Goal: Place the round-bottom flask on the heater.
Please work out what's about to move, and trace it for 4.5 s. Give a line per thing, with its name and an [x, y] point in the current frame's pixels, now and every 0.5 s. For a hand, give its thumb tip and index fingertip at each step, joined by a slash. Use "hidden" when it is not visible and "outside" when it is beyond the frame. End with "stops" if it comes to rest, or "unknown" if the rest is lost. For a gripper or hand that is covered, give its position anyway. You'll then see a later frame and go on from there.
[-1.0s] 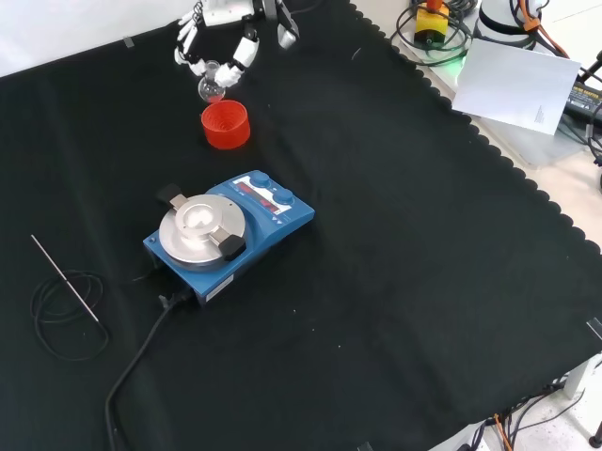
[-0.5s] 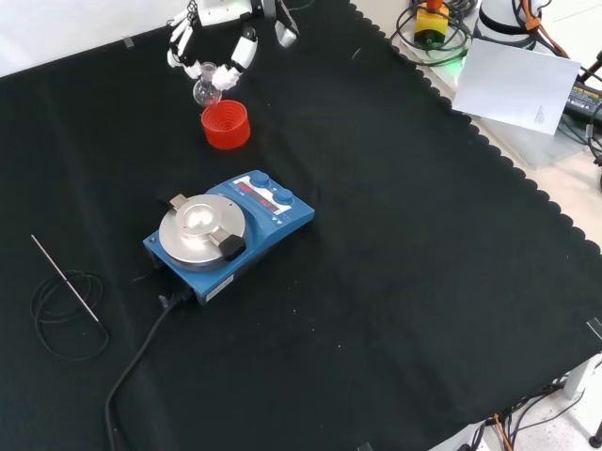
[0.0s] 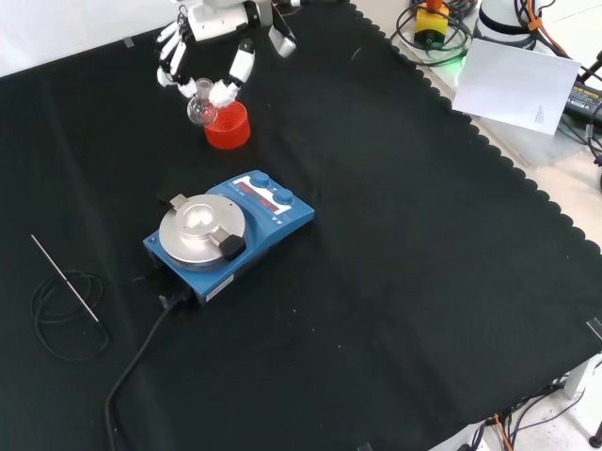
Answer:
clear glass round-bottom flask: [202, 104] [203, 135] [202, 165] [202, 193] [202, 202] [200, 204] stops
white five-fingered robot hand: [213, 99]/[193, 93] [215, 127]/[194, 124] [215, 157]/[193, 156] [215, 183]/[193, 184] [214, 191]/[194, 193] [212, 193]/[191, 195] [211, 197]/[190, 198] [209, 199]/[188, 201] [204, 196]/[191, 198] [207, 198]/[176, 203]

